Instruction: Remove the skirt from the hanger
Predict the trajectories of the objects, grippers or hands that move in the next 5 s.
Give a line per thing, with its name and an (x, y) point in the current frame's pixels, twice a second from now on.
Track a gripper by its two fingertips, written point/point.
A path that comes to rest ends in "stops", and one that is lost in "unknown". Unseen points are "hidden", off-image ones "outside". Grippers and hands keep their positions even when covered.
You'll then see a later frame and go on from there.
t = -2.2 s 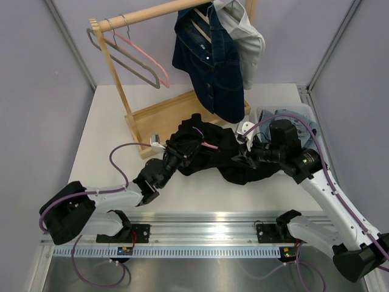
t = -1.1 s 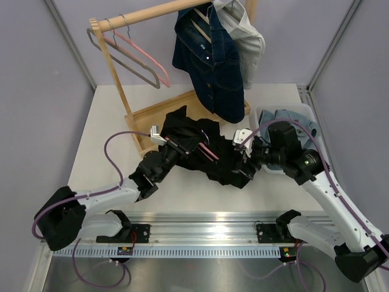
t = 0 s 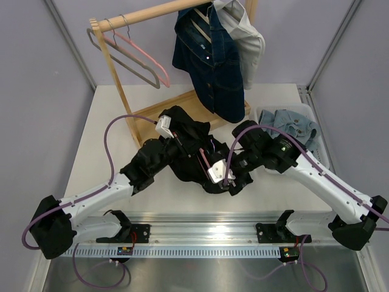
black skirt: (196, 152) (194, 148) (189, 142) (185, 146) (183, 150) (181, 154) (177, 153) (177, 151) (176, 150) (174, 148) (173, 147)
pink hanger: (200, 153) (198, 149) (187, 144) (178, 145) (173, 147) (172, 150) (167, 146) (170, 143) (172, 143) (172, 141) (171, 139)
robot's left gripper: (201, 142)/(203, 142) (203, 140)/(205, 140) (186, 131)/(187, 130) (176, 133)/(176, 132) (171, 138)/(172, 137) (169, 142)/(170, 141) (160, 134)/(160, 133) (167, 131)/(167, 130) (168, 129)/(168, 128) stops
robot's right gripper: (222, 187)/(211, 167) (219, 189)/(212, 177) (219, 184)/(219, 183) (218, 180)/(218, 180) (217, 178)/(217, 178) (219, 176)/(218, 175) (217, 177)/(216, 167) (198, 156)/(201, 150) (194, 154)/(197, 152) (191, 154)/(195, 149) (195, 156)/(196, 155)

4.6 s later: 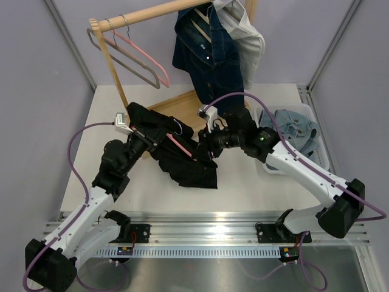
robot's left gripper: (167, 127)/(168, 126) (167, 126)/(168, 126) (159, 124)/(160, 123) (162, 125)/(162, 124) (158, 118)/(158, 117) (161, 117)/(161, 116) (163, 119)/(163, 118) (163, 117)/(162, 116) (171, 120)/(170, 119) (170, 119)/(170, 118) (175, 122)/(175, 121)
robot's right gripper: (192, 156)/(196, 151) (196, 155)/(196, 155) (202, 160)/(202, 160) (205, 167)/(205, 166) (222, 179)/(217, 161) (204, 181)/(198, 164) (194, 187)/(193, 187) (211, 186)/(206, 171) (217, 182)/(214, 167) (212, 190)/(209, 176) (220, 168)/(222, 147)

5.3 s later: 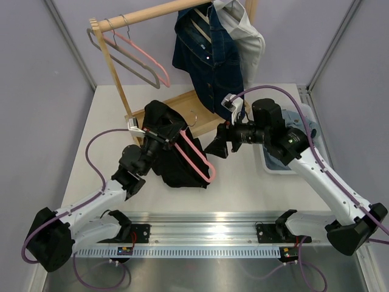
black skirt: (173, 148) (177, 147) (177, 152) (178, 157) (179, 158) (180, 155) stops
pink hanger: (182, 142) (189, 140) (202, 147) (216, 154) (224, 150) (230, 138) (211, 93) (190, 51) (181, 31) (179, 27) (178, 28)
robot's left gripper: (182, 122)/(182, 121) (189, 120)/(189, 119) (189, 120)/(189, 119) (173, 128)/(172, 123) (164, 135)/(165, 125) (164, 146)/(171, 142) (155, 160)/(168, 161) (156, 165)/(168, 166) (157, 165)/(169, 166) (157, 164)/(169, 165) (159, 162)/(170, 163)
robot's right gripper: (205, 150)/(214, 139) (200, 158)/(207, 152) (210, 155)/(210, 155) (237, 166)/(237, 166) (247, 174)/(247, 174) (250, 157)/(250, 157) (225, 101)/(225, 101) (204, 66)/(204, 66) (192, 50)/(192, 50) (186, 50)/(186, 50) (184, 49)/(184, 49)

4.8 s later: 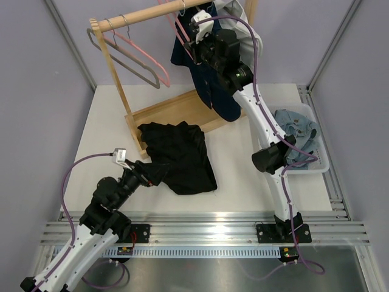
pink hanger: (179, 26) (176, 32) (177, 48) (197, 104) (209, 137) (206, 139) (203, 140) (198, 140) (194, 141) (201, 138) (204, 100)
robot's left gripper: (158, 163)/(169, 164) (164, 160)/(175, 161) (164, 157)/(175, 159) (171, 146)/(178, 146) (194, 134)/(197, 130) (199, 125)/(200, 121) (198, 125)/(198, 124) (184, 123)/(183, 122) (181, 124)/(181, 123) (183, 128)/(179, 119) (167, 130)/(169, 123)
robot's right gripper: (185, 44)/(185, 44) (186, 53)/(186, 53) (194, 73)/(194, 73) (218, 126)/(218, 126) (228, 152)/(228, 152) (229, 154)/(229, 154) (229, 161)/(233, 151) (231, 167)/(235, 154) (227, 159)/(228, 157) (232, 156)/(232, 155) (237, 137)/(237, 137)

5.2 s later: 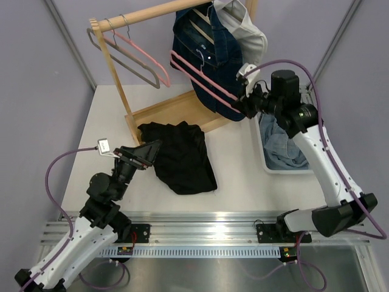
black skirt: (181, 155) (181, 155) (181, 155) (181, 155) (181, 155) (181, 155) (181, 155) (184, 155) (238, 129) (289, 116) (317, 105)
pink hanger: (205, 81) (176, 57) (155, 42) (149, 43) (159, 47) (159, 46) (152, 46) (156, 47) stops
robot's left gripper: (151, 142)/(160, 140) (147, 160)/(159, 159) (148, 164)/(160, 163) (156, 169)/(170, 168) (153, 169)/(169, 169) (151, 170)/(167, 169) (147, 172)/(163, 170) stops
robot's right gripper: (232, 105)/(232, 104) (195, 75)/(195, 74) (180, 67)/(181, 66) (175, 84)/(187, 70) (214, 122)/(223, 96) (198, 169)/(209, 157) (186, 163)/(201, 158) (197, 161)/(197, 161) (249, 112)/(249, 112) (317, 72)/(317, 72) (352, 72)/(352, 72)

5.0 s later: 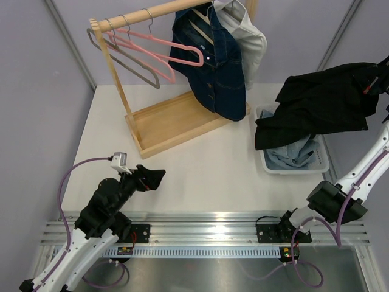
black skirt: (319, 103) (291, 127) (282, 132) (282, 135) (283, 136) (282, 136) (291, 133) (295, 134) stops
white plastic basket: (291, 139) (291, 139) (291, 139) (291, 139) (291, 139) (292, 139) (298, 137) (302, 137) stops
robot's right gripper: (353, 70)/(353, 70) (301, 109)/(301, 109) (272, 136)/(272, 136) (276, 133)/(285, 132) (279, 116)/(286, 111) (265, 145)/(267, 145) (274, 146)/(277, 145) (291, 121)/(299, 118) (275, 87)/(295, 73) (235, 56)/(249, 46) (222, 50)/(235, 47)

